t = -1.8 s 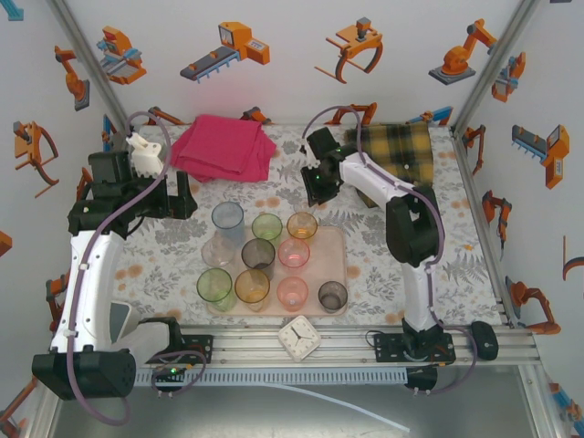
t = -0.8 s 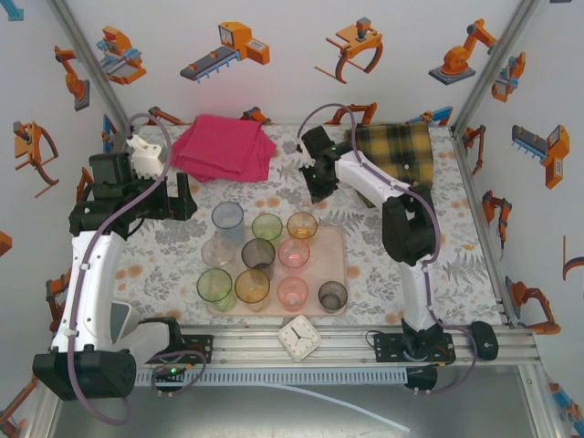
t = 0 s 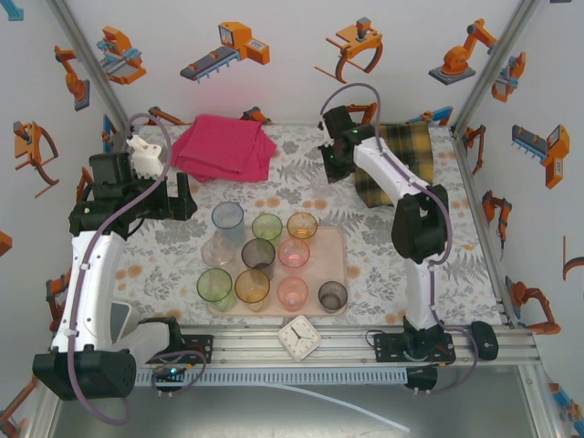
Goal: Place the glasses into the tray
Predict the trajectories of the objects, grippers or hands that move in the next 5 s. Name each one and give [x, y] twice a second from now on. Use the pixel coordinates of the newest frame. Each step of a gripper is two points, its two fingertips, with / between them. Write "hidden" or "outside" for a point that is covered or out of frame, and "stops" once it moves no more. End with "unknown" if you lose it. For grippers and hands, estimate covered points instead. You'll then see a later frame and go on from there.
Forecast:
small clear glass: [323, 182] [341, 183] [344, 217] [336, 249] [334, 255] stops
robot's left gripper: [156, 188]/[190, 192] [156, 186]/[191, 190] [156, 184]/[191, 188] [157, 181]/[191, 185] [157, 181]/[192, 185] [158, 182]/[192, 186] [158, 181]/[192, 185] [158, 181]/[192, 185] [158, 181]/[192, 185] [157, 179]/[192, 183] [151, 178]/[186, 181]
robot's right gripper: [331, 170]/[332, 169] [354, 169]/[355, 169] [359, 203]/[361, 203] [348, 234]/[350, 234] [345, 239]/[347, 239] [344, 239]/[347, 239] [342, 242]/[346, 241] [340, 243]/[347, 242] [340, 245]/[347, 244] [337, 240]/[349, 238] [341, 216]/[357, 214]

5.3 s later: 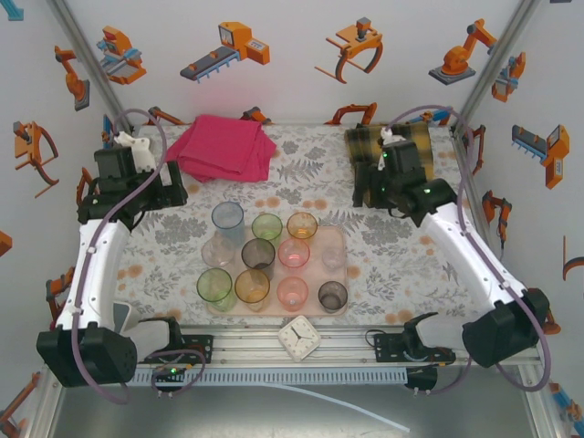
robot's left gripper: [142, 184]/[178, 180] [132, 201]/[164, 191] [146, 216]/[175, 206] [153, 211]/[182, 204] [157, 210]/[187, 204] stops
robot's right gripper: [362, 183]/[390, 185] [379, 173]/[413, 178] [394, 184]/[427, 192] [405, 197]/[437, 208] [410, 201]/[443, 210] [407, 211]/[438, 220] [399, 208]/[429, 215] stops

